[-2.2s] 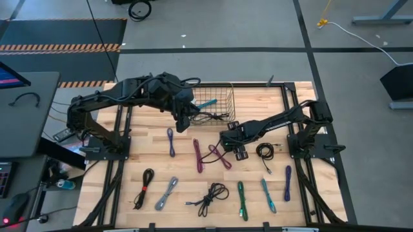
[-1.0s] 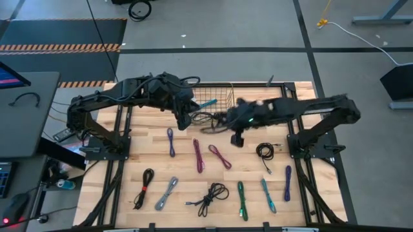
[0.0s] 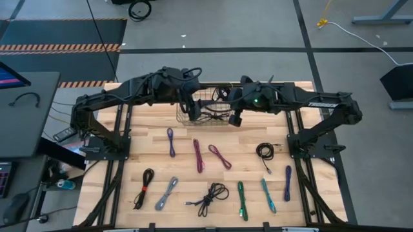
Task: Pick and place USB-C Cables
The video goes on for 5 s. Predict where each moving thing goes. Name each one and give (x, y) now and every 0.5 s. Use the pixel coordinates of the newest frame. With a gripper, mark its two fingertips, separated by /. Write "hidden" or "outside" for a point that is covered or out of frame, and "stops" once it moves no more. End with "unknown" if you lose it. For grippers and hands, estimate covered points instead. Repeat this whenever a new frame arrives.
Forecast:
black coiled cable: (221, 95) (212, 95) (207, 97) (208, 98) (212, 98) (215, 98) (216, 100) (217, 102) (218, 105) stops
robot's left gripper: (208, 88)/(212, 101) (207, 88)/(212, 102) (207, 89)/(211, 102) (205, 90)/(210, 103) (197, 77)/(202, 91) (167, 69)/(176, 82) (161, 69)/(170, 81) (162, 69)/(171, 82) (162, 69)/(171, 82) (162, 69)/(171, 82) (160, 74)/(168, 86)
robot's right gripper: (223, 100)/(223, 99) (214, 97)/(214, 96) (209, 101)/(209, 100) (210, 102)/(210, 102) (212, 99)/(212, 98) (214, 99)/(215, 98) (218, 98)/(218, 97) (218, 102)/(218, 102) (218, 103)/(219, 101) (217, 104)/(218, 102) (216, 100)/(217, 98)

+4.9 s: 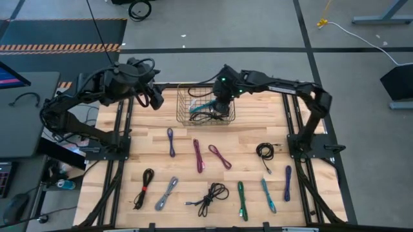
robot's left gripper: (160, 72)/(169, 84) (151, 93)/(159, 104) (150, 114)/(157, 122) (163, 127)/(172, 135) (168, 141)/(176, 149) (152, 152)/(161, 156) (161, 148)/(170, 150) (168, 144)/(177, 146) (166, 146)/(174, 148) (170, 147)/(173, 148) (173, 144)/(174, 144)
robot's right gripper: (216, 102)/(216, 100) (229, 88)/(230, 85) (250, 78)/(251, 75) (250, 79)/(251, 76) (251, 82)/(252, 79) stops

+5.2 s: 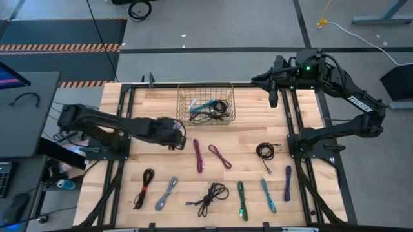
purple bundled cable: (176, 133) (181, 90) (195, 83) (211, 107) (210, 110) (209, 113) stops
robot's left gripper: (174, 137)/(175, 138) (176, 97)/(177, 98) (189, 89)/(189, 90) (206, 112)/(206, 113) (204, 116)/(204, 117) (204, 113)/(204, 114) (203, 113)/(204, 115) (204, 109)/(204, 110) (204, 112)/(204, 113) (204, 113)/(205, 115) (206, 113)/(207, 117)

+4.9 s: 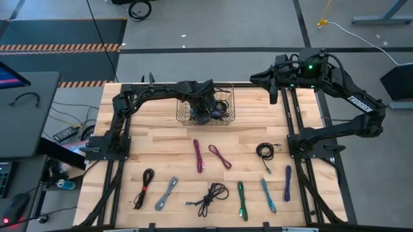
robot's left gripper: (205, 113)/(206, 116) (214, 104)/(215, 108) (204, 130)/(206, 134) (193, 145)/(196, 150) (194, 142)/(198, 146) (193, 149)/(196, 154) (186, 151)/(189, 157) (172, 143)/(173, 148) (156, 146)/(156, 151) (138, 167)/(141, 170) (139, 180)/(144, 182)
robot's right gripper: (250, 80)/(250, 78) (250, 81)/(251, 79) (252, 87)/(252, 85) (252, 88)/(253, 86) (252, 89)/(253, 86) (253, 90)/(254, 88) (254, 93)/(255, 90) (254, 92)/(255, 90) (253, 90)/(254, 87) (250, 88)/(251, 85) (241, 90)/(242, 88)

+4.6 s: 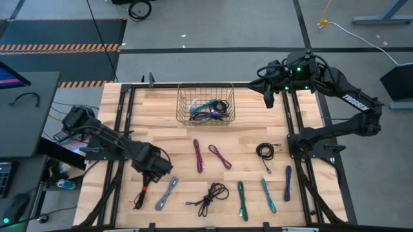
black cable with red strap: (144, 189) (144, 189) (144, 189) (144, 189) (145, 189) (146, 189) (157, 167) (171, 124) (184, 102) (194, 104) (201, 109)
robot's left gripper: (141, 170)/(144, 173) (138, 184)/(143, 186) (138, 186)/(148, 188) (139, 191)/(148, 193) (142, 192)/(151, 194) (146, 191)/(149, 192) (159, 174)/(161, 174) (170, 123)/(172, 124) (190, 103)/(191, 105) (195, 103)/(195, 105) (200, 112)/(200, 114)
robot's right gripper: (248, 87)/(249, 85) (240, 91)/(240, 88) (235, 94)/(236, 91) (234, 97)/(233, 94) (237, 103)/(236, 100) (238, 104)/(236, 101) (238, 105)/(236, 101) (237, 103)/(236, 100) (242, 115)/(239, 112) (262, 147)/(258, 143) (262, 150)/(258, 146)

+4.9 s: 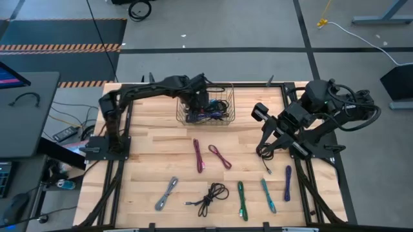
robot's left gripper: (201, 111)/(201, 113) (201, 108)/(201, 109) (203, 106)/(203, 107) (202, 109)/(202, 111) (202, 110)/(202, 111) (202, 112)/(202, 114) (202, 108)/(202, 113) (210, 94)/(212, 102) (189, 100)/(193, 107) (189, 115)/(191, 124) (182, 123)/(185, 133)
robot's right gripper: (263, 151)/(259, 147) (260, 148)/(256, 144) (257, 146)/(253, 142) (257, 146)/(253, 142) (257, 146)/(253, 142) (257, 146)/(253, 142) (256, 146)/(253, 142) (256, 147)/(252, 143) (250, 145)/(247, 141) (247, 110)/(247, 107) (263, 115)/(265, 113)

